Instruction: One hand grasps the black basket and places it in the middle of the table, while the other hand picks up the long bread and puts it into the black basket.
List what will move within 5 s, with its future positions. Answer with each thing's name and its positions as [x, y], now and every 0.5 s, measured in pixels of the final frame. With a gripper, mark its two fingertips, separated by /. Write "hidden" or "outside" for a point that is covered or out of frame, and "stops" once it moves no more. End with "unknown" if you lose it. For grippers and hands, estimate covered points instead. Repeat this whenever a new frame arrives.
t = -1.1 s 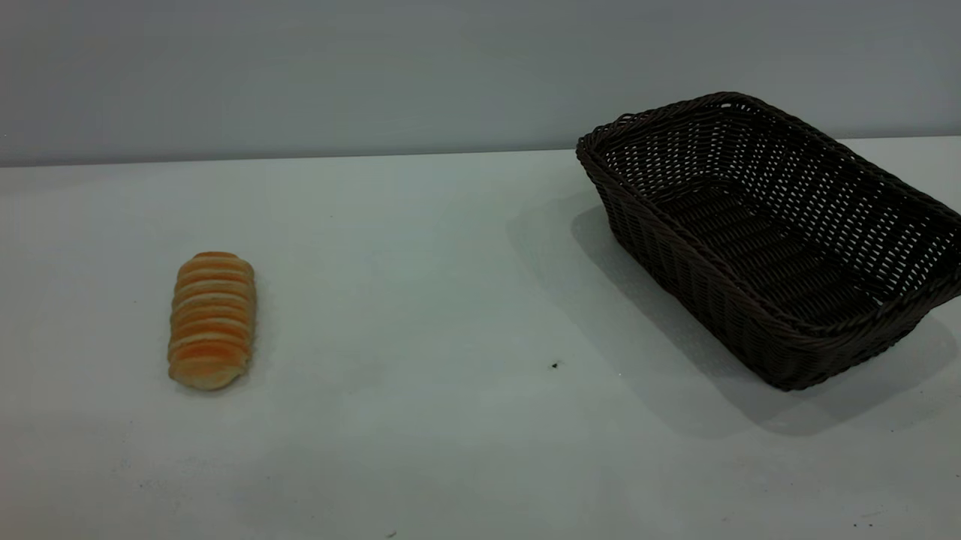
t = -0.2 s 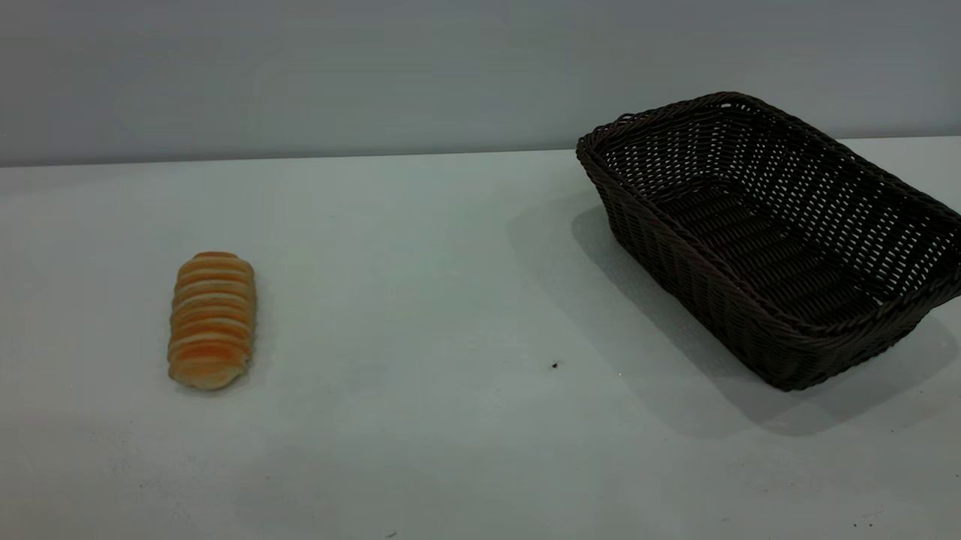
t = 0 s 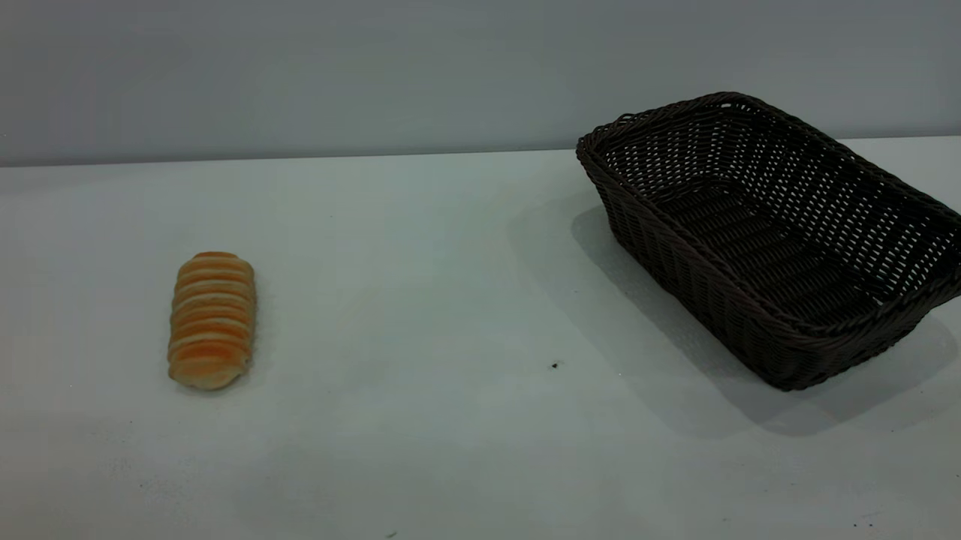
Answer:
black wicker basket: [772, 240] [772, 240] [772, 240] [772, 240] [772, 240] [772, 240] [719, 237] [610, 242] [515, 254] [503, 256] [503, 256]
robot's left gripper: outside outside outside outside outside outside outside outside outside outside [133, 285]/[195, 266]
robot's right gripper: outside outside outside [914, 256]/outside [904, 293]/outside [863, 269]/[923, 327] [872, 327]/[881, 335] [787, 234]/[796, 239] [655, 259]/[664, 262] [666, 186]/[713, 195] outside

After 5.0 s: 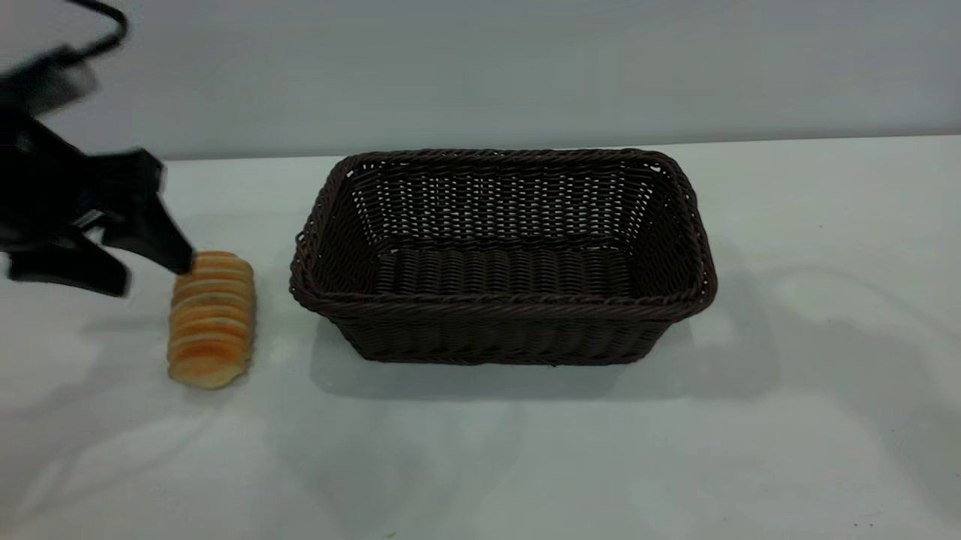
long ridged bread: [212, 320] [212, 320] [215, 320] [213, 282] [332, 131] [432, 191] [502, 272] stops
robot's left gripper: [120, 284]/[183, 264] [183, 264]/[238, 253] [174, 315]/[229, 310] [203, 303]/[211, 302] [305, 99]/[313, 99] [489, 221]/[502, 224] [463, 70]/[530, 79] outside outside outside outside

